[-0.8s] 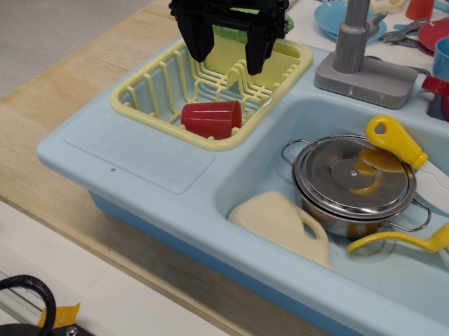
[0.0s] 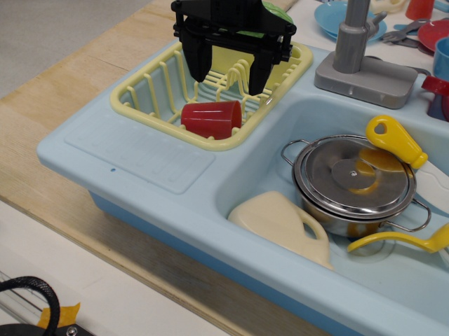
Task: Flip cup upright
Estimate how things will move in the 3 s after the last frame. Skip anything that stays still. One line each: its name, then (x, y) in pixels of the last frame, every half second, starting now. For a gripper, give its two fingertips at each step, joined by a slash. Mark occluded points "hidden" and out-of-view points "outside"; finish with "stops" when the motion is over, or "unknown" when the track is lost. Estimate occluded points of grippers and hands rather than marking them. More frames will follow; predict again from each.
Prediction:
red plastic cup: (212, 120) (212, 120) (213, 119) (216, 117) (215, 110) (211, 103) (208, 94)
black robot gripper: (199, 81)/(254, 94) (197, 95)/(250, 106) (193, 106)/(246, 116) (192, 111)/(238, 119) (199, 100)/(228, 104) (189, 96)/(206, 91) (183, 91)/(198, 83)

